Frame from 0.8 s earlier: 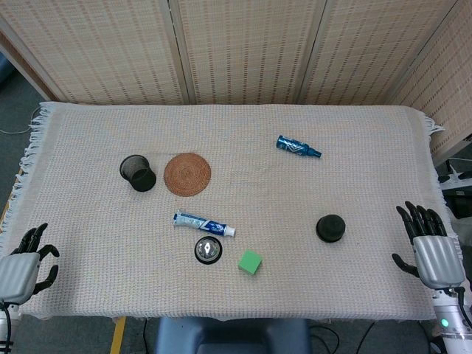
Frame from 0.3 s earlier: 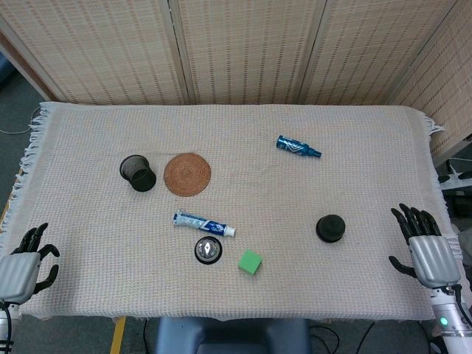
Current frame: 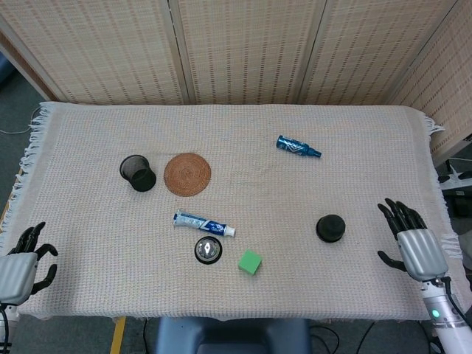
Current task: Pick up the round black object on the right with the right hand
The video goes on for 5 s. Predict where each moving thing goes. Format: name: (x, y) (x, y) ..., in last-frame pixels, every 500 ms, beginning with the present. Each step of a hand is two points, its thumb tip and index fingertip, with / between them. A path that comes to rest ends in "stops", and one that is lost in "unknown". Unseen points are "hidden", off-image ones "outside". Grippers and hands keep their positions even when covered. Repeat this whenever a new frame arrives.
black dice cup cover: (331, 228) (331, 228) (331, 228) (331, 228) (333, 228) (339, 226) (326, 207) (350, 209) (345, 209) (341, 213) (343, 222)
black dice cup base with dice: (330, 229) (330, 229) (330, 229) (330, 229) (331, 230) (338, 228) (323, 209) (348, 211) (342, 211) (338, 214) (341, 224)
right robot hand: (379, 251)/(378, 204) (358, 248)/(351, 202) (340, 246)/(330, 203) (327, 245)/(317, 205) (327, 244)/(319, 210) (333, 240)/(328, 213) (319, 222)/(315, 194) (343, 223)/(341, 195) (336, 223)/(337, 193) (333, 227)/(334, 195) (336, 235)/(333, 209)

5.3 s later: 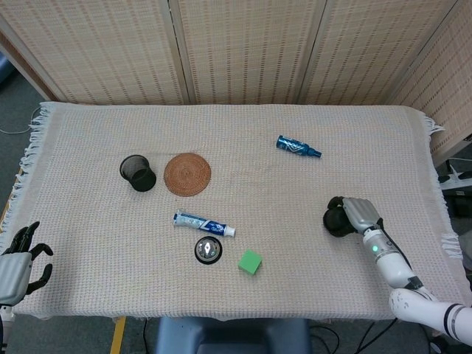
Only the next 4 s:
black dice cup cover: (338, 220) (333, 221) (335, 221) (335, 221) (335, 221) (336, 221) (343, 225) (361, 238) (364, 244)
right robot hand: (331, 232)/(328, 206) (327, 233)/(323, 209) (331, 235)/(325, 203) (335, 235)/(328, 196) (337, 234)/(331, 202) (340, 233)/(335, 206) (347, 237)/(342, 211) (366, 249)/(360, 223) (369, 255)/(361, 229)

